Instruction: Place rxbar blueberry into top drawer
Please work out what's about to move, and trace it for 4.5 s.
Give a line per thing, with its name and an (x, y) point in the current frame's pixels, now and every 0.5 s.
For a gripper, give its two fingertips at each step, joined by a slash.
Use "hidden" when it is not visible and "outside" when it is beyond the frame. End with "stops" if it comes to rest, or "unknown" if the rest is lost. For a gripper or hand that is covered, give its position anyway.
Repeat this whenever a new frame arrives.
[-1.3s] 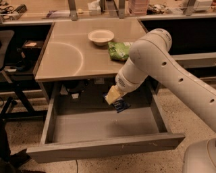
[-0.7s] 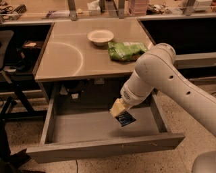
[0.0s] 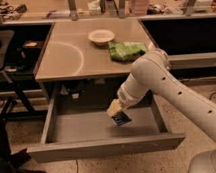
dark blue snack bar: (119, 115) (116, 112) (114, 111) (113, 112) (112, 113) (112, 110) (112, 110) (112, 113) stops
robot gripper: (111, 116)/(122, 110) (108, 114)/(119, 108) (107, 113)/(117, 108) (106, 113)/(116, 109) (105, 114)/(115, 110) (105, 112)/(115, 109) (105, 113)/(115, 109) (105, 115)/(115, 111) stops

